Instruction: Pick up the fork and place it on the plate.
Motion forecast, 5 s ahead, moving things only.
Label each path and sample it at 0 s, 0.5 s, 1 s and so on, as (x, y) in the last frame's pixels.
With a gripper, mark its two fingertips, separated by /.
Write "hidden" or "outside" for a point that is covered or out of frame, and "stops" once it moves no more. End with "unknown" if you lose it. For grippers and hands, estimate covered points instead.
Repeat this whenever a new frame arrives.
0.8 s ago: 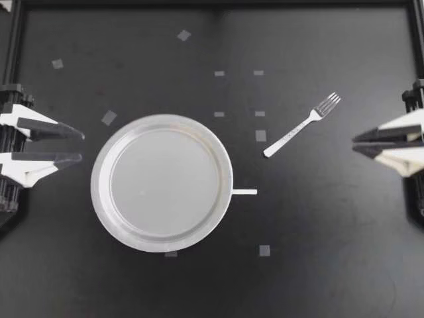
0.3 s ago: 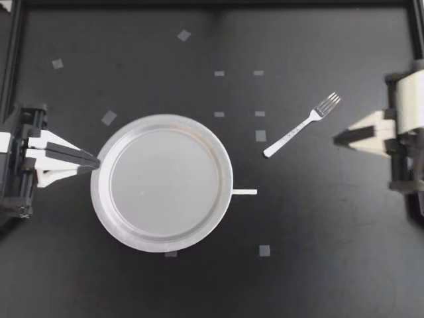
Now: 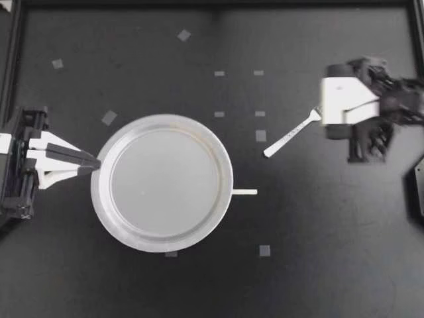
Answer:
silver fork: (303, 125) (303, 125) (303, 125) (303, 125) (303, 125) (295, 118) (267, 100) (223, 80) (195, 100) (192, 107) (189, 111)
robot's left gripper: (96, 163)/(96, 164) (94, 167)/(88, 193) (101, 167)/(96, 193) (107, 175)/(101, 201) (106, 181)/(100, 207) (106, 182)/(99, 208) (102, 167)/(95, 195) (127, 147)/(123, 144) (169, 155)/(160, 151) (183, 167)/(177, 162) (182, 165)/(178, 162)
robot's right gripper: (326, 126)/(326, 111) (324, 131)/(315, 100) (312, 139)/(304, 109) (305, 139)/(298, 114) (308, 135)/(302, 110) (309, 129)/(308, 125) (270, 95)/(270, 94) (230, 68)/(230, 67) (198, 94)/(198, 93) (196, 100)/(195, 100) (193, 104)/(192, 104)

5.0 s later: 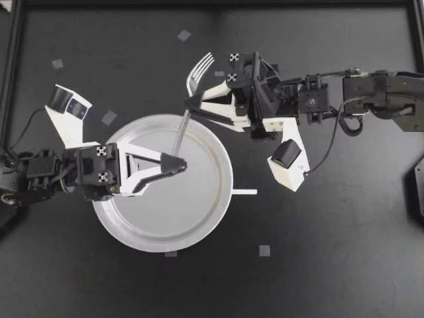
silver fork: (189, 111) (175, 129) (161, 147) (131, 171) (107, 191) (117, 190) (117, 197) (125, 205) (122, 200) stops
robot's left gripper: (182, 165)/(178, 162) (182, 168)/(181, 167) (169, 174)/(169, 174) (91, 222)/(94, 226) (61, 215)/(64, 221) (69, 210)/(72, 216) (73, 215)/(75, 219) (74, 211)/(83, 231) (44, 191)/(60, 224) (61, 196)/(77, 231) (146, 186)/(150, 233)
robot's right gripper: (193, 104)/(192, 104) (192, 105)/(191, 104) (195, 118)/(181, 81) (228, 111)/(229, 58) (245, 117)/(251, 65) (249, 121)/(257, 69) (248, 123)/(256, 71) (248, 123)/(256, 71) (248, 124)/(255, 73) (248, 123)/(255, 73) (247, 144)/(252, 92)

